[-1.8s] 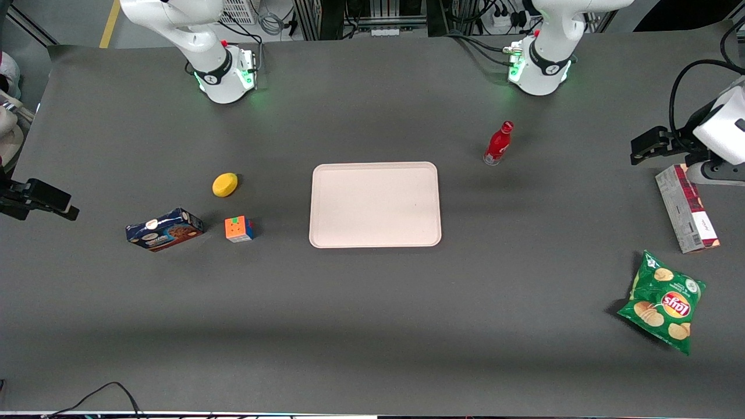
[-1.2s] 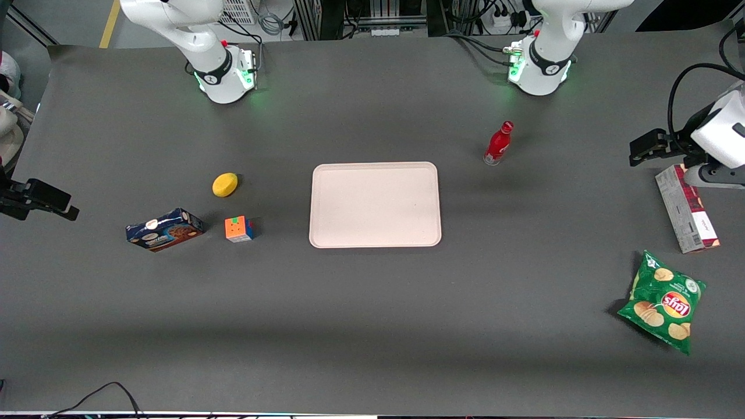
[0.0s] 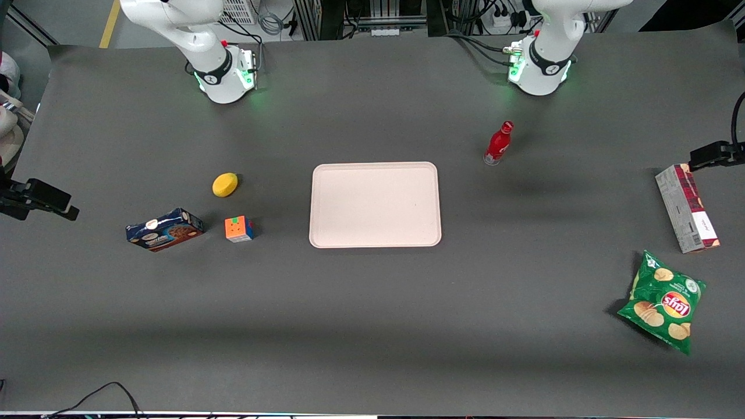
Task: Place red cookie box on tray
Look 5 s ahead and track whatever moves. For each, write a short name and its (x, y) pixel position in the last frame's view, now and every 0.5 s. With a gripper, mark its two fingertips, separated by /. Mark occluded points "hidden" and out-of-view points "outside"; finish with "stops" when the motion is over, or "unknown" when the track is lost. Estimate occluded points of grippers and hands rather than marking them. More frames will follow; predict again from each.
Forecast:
red cookie box: (687, 208) (687, 208) (687, 208) (687, 208) (687, 208) (687, 208) (693, 213) (701, 219) (696, 221) (684, 222) (672, 222)
gripper: (691, 167)/(744, 166) (738, 166)/outside (710, 176)/outside (692, 190)/(727, 187) (679, 200)/(712, 197) (669, 205)/(701, 201) (672, 206)/(695, 203) (682, 214)/(691, 213) (716, 217)/(726, 217) outside (689, 212)/(700, 212)

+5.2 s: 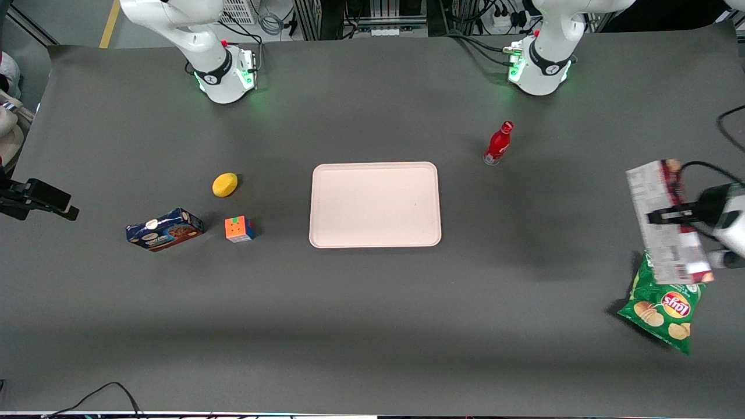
red cookie box: (668, 222) (560, 208) (469, 180) (432, 173) (413, 174) (413, 180) (413, 187) (416, 191) (419, 194) stops
gripper: (652, 217)/(663, 216) (547, 207)/(558, 205) (458, 179)/(469, 178) (417, 165)/(428, 164) (402, 170)/(411, 169) (408, 177)/(417, 176) (404, 185)/(413, 184) (412, 192)/(420, 191) (412, 194)/(426, 193) (405, 194)/(434, 190) (408, 197)/(440, 195)

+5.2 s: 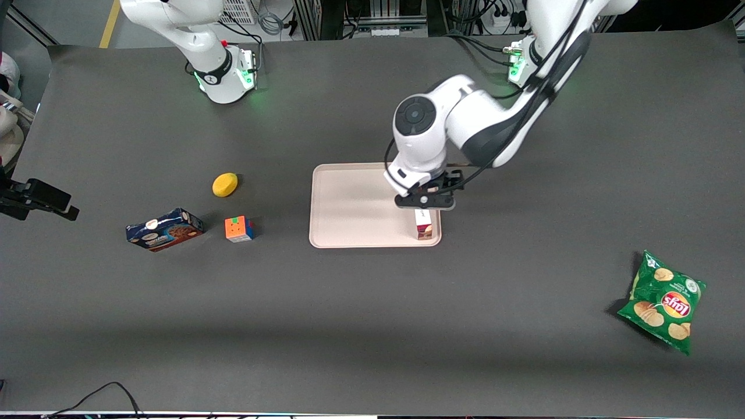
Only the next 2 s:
gripper: (416, 191)/(451, 192) (488, 163)/(533, 172) (622, 189)/(677, 200) (621, 196)/(671, 205) (612, 192)/(661, 201)

